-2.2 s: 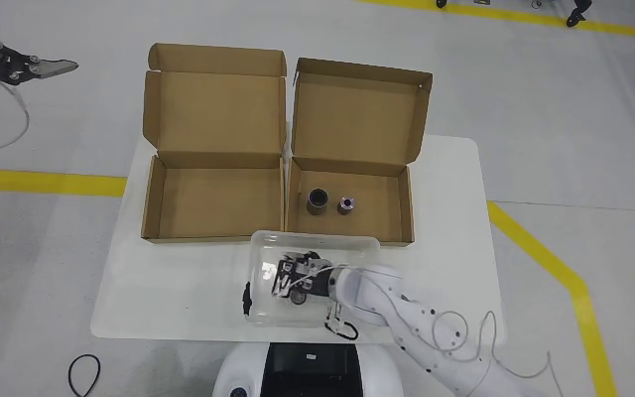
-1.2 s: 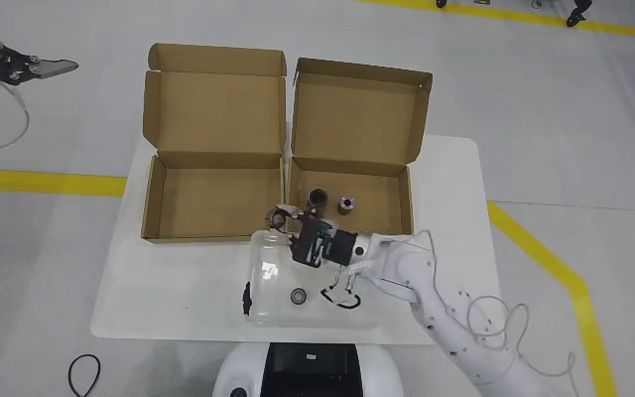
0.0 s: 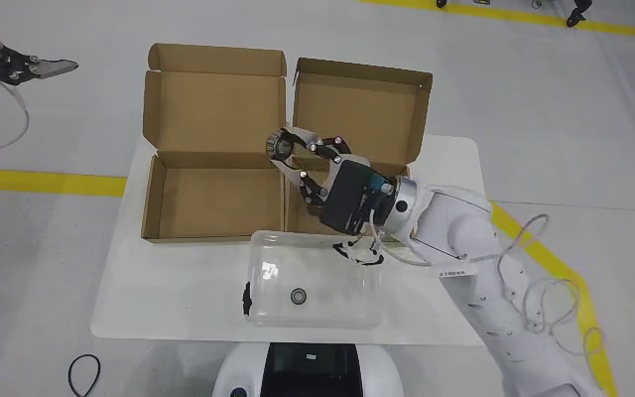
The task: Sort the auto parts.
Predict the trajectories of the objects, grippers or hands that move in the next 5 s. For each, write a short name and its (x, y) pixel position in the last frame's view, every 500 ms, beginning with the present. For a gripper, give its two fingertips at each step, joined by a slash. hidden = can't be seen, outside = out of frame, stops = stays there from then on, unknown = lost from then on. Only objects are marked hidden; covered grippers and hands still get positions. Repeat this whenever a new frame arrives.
metal roller bearing: (280, 146) (274, 159) (265, 197) (256, 203) (253, 202) hidden hidden hidden (249, 196) stops
robot's right gripper: (271, 162)/(276, 149) (265, 174)/(269, 163) (259, 208)/(262, 198) (252, 215)/(254, 206) (248, 208)/(250, 200) (245, 212)/(247, 204) (246, 214)/(250, 199) (238, 213)/(242, 195) (240, 226)/(244, 201) (278, 273)/(279, 246) (289, 297)/(288, 271)

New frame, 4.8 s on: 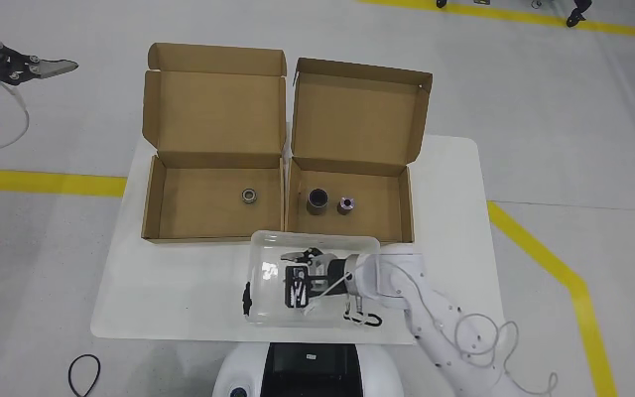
metal roller bearing: hidden hidden hidden hidden hidden hidden (288, 255) (280, 227) (276, 193) (276, 163) (286, 148)
robot's right gripper: (285, 287)/(285, 261) (292, 307)/(290, 280) (300, 311)/(297, 280) (299, 316)/(295, 281) (297, 313)/(294, 283) (291, 290)/(291, 282) (282, 269)/(282, 261) (274, 236)/(275, 227) (267, 209)/(270, 198) (264, 182)/(268, 168) (279, 164)/(283, 148)

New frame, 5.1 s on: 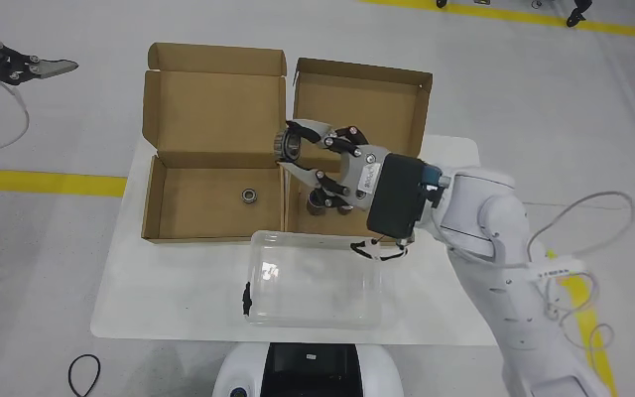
metal roller bearing: (288, 146) (285, 165) (277, 188) (265, 197) hidden hidden hidden (253, 229) stops
robot's right gripper: (279, 165)/(283, 149) (275, 179)/(279, 165) (270, 202)/(272, 191) (254, 206)/(256, 197) (246, 204)/(249, 197) (244, 204)/(246, 197) (245, 212)/(253, 189) (232, 210)/(245, 172) (251, 225)/(269, 164) (294, 232)/(322, 172) (341, 238)/(381, 186)

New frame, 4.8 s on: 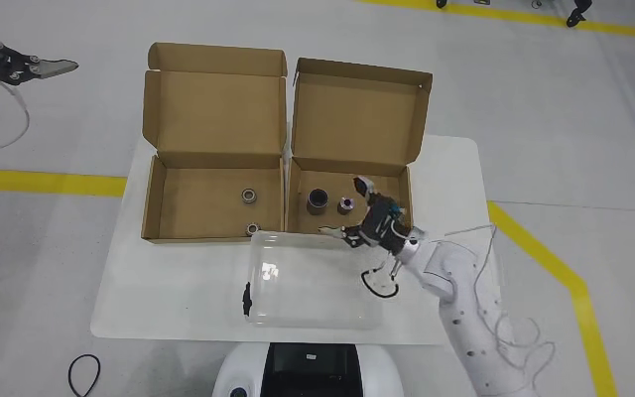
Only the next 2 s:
robot's right gripper: (319, 235)/(353, 179) (379, 242)/(429, 199) (404, 251)/(469, 218) (411, 253)/(479, 225) (411, 253)/(479, 225)

